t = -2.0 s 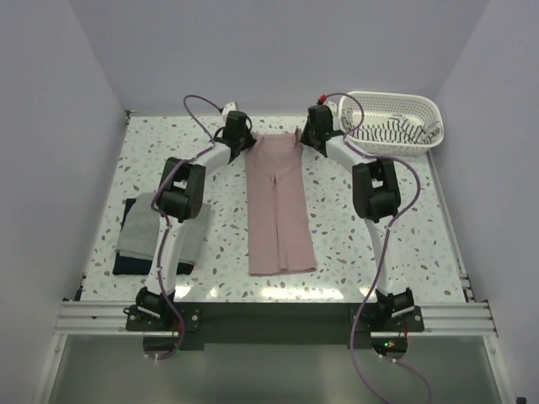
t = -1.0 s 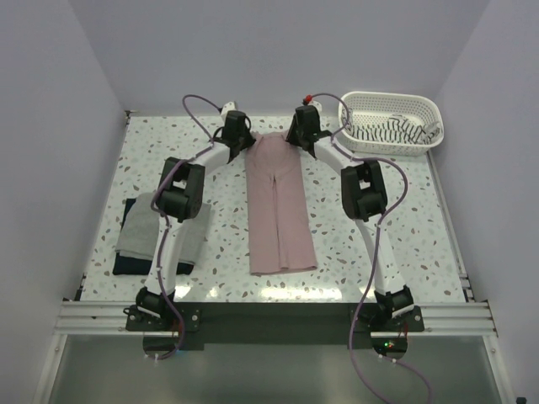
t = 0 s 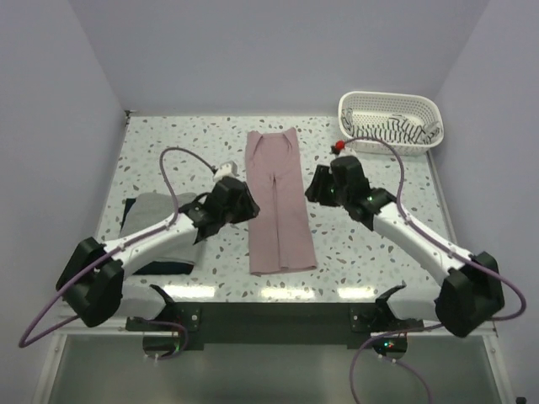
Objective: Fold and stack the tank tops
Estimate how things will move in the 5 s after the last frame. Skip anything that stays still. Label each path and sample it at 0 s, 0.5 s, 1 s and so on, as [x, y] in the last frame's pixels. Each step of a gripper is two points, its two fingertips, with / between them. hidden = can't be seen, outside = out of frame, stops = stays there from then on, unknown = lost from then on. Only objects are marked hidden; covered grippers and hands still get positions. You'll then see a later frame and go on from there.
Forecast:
pink tank top: [278, 205] [278, 205] [278, 205] [278, 205] [278, 205] [278, 205] [278, 208] [277, 218] [274, 220] [272, 208] [273, 201]
robot's left gripper: [247, 209]/[257, 206] [235, 265]/[247, 262] [243, 269]/[253, 266] [246, 271]/[256, 268] [248, 272]/[257, 269] [250, 273]/[258, 270] [253, 273]/[253, 273] [251, 297]/[251, 297] [246, 278]/[246, 278] [248, 243]/[248, 243] [248, 212]/[248, 212]
robot's right gripper: [308, 191]/[319, 193] [320, 256]/[331, 258] [311, 265]/[322, 267] [313, 260]/[323, 263] [311, 262]/[321, 265] [307, 263]/[317, 265] [309, 265]/[309, 265] [310, 284]/[310, 284] [306, 271]/[306, 271] [304, 239]/[304, 239] [296, 209]/[296, 209]

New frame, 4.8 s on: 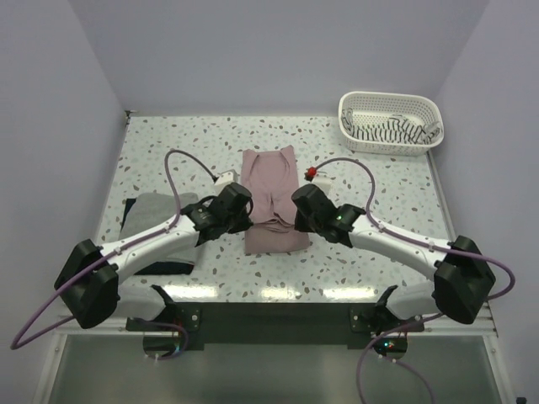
pink tank top: [273, 204] [273, 197] [272, 194] [272, 194] [272, 194] [272, 194] [272, 194] [272, 194] [273, 195] [272, 223] [272, 228]
robot's left gripper: [249, 221]/[249, 221] [248, 194]/[248, 194] [240, 190]/[248, 187] [239, 181]/[245, 179] [232, 238]/[245, 234] [239, 242]/[251, 237] [240, 239]/[248, 233] [243, 234]/[250, 229] [248, 231]/[248, 231] [243, 265]/[243, 265] [247, 259]/[247, 258]
robot's right gripper: [298, 220]/[298, 220] [293, 190]/[293, 190] [288, 181]/[294, 182] [287, 179]/[298, 181] [303, 220]/[315, 221] [295, 227]/[306, 230] [295, 230]/[307, 233] [295, 228]/[305, 232] [302, 229]/[302, 229] [299, 259]/[299, 259] [299, 255]/[299, 255]

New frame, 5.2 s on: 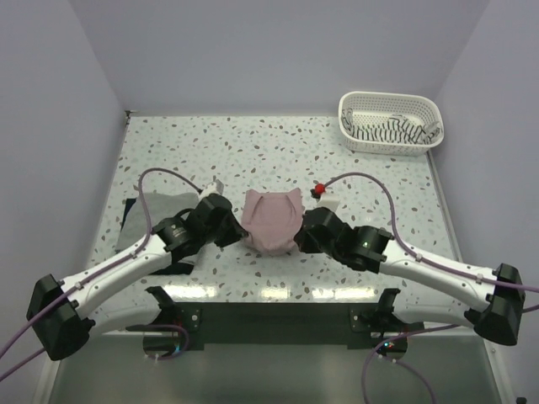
pink tank top: [272, 221] [274, 205] [275, 193] [275, 193] [276, 204] [277, 215] [277, 220] [277, 221] [278, 221] [280, 225] [276, 228]
robot's left gripper: [246, 234]/[246, 234] [247, 187]/[248, 187] [247, 161]/[258, 154] [253, 172]/[256, 170] [259, 180]/[261, 178] [253, 164]/[259, 160] [233, 180]/[244, 174] [237, 238]/[251, 228] [254, 250]/[266, 239] [258, 243]/[269, 234] [257, 235]/[259, 234]
robot's right gripper: [297, 237]/[297, 237] [303, 191]/[303, 191] [297, 169]/[314, 172] [285, 176]/[300, 175] [299, 206]/[311, 206] [291, 232]/[304, 233] [275, 224]/[289, 220] [267, 231]/[280, 225] [285, 240]/[289, 238] [280, 249]/[282, 248] [275, 248]/[279, 246]

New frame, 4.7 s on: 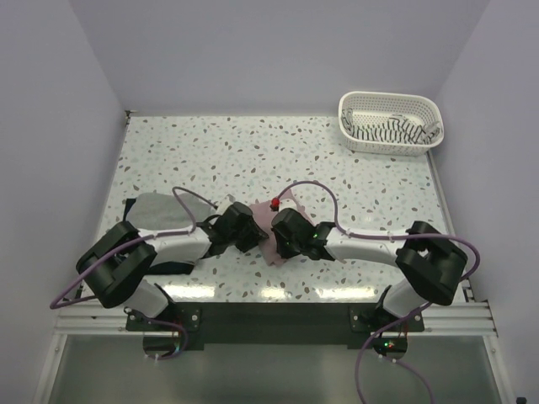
pink tank top: [281, 226] [272, 230] [240, 229] [208, 228] [192, 221] [193, 216] [192, 217] [202, 214] [198, 218] [186, 222] [176, 221]
robot's left gripper: [258, 241]/[266, 235] [251, 231]/[252, 231] [228, 219]/[229, 219] [191, 213]/[192, 213] [174, 200]/[176, 200] [183, 196]/[185, 196] [179, 197]/[180, 197] [194, 194]/[196, 194] [182, 208]/[183, 208] [157, 218]/[159, 217] [148, 217]/[149, 217]
robot's right gripper: [278, 250]/[280, 250] [274, 238]/[279, 236] [275, 230]/[281, 229] [268, 234]/[272, 232] [266, 235]/[270, 233] [265, 234]/[269, 233] [265, 234]/[268, 232] [264, 233]/[267, 231] [238, 223]/[241, 222] [213, 226]/[217, 225] [200, 240]/[208, 237]

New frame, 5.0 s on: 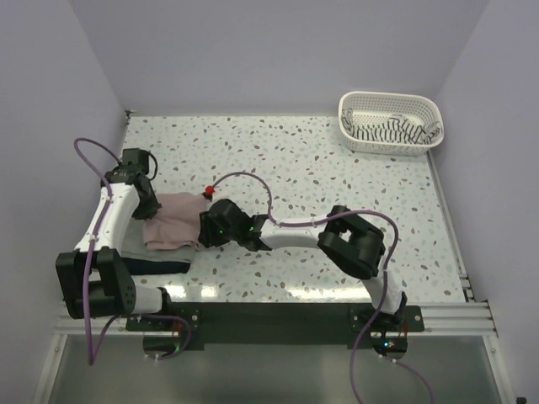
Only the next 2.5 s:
robot's left gripper: [147, 218]/[149, 217] [137, 223]/[147, 218] [146, 204]/[156, 200] [158, 213]/[166, 208] [156, 204]/[167, 197] [186, 165]/[201, 160]
robot's right gripper: [200, 240]/[207, 237] [194, 249]/[202, 246] [201, 243]/[209, 239] [185, 251]/[193, 247] [190, 262]/[199, 256] [224, 215]/[238, 209]

